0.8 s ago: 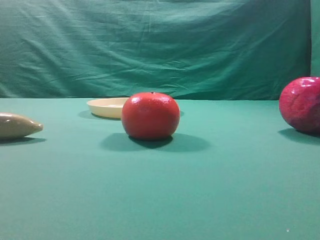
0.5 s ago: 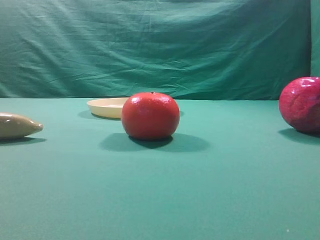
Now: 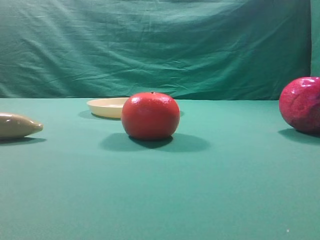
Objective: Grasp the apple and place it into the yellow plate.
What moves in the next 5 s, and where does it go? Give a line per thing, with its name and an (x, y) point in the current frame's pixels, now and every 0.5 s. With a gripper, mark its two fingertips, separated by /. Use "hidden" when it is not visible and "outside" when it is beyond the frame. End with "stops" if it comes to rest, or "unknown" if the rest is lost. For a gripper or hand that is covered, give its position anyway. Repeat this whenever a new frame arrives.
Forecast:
pinkish-red apple: (307, 105) (307, 105) (307, 105) (307, 105) (307, 105) (307, 105) (305, 100) (301, 93) (297, 86) (228, 56) (164, 42)
black robot gripper: outside outside outside outside outside outside outside outside (263, 99)/(317, 95) (199, 66)/(247, 63) (138, 48)/(182, 45)

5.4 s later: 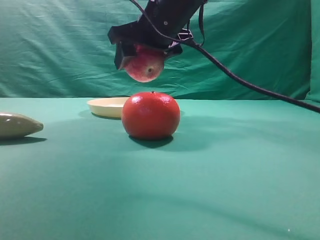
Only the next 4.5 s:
pinkish-red apple: (144, 62) (139, 91) stops
black robot gripper: (119, 69)/(161, 62) (110, 55)/(153, 52) outside outside outside outside outside outside outside outside

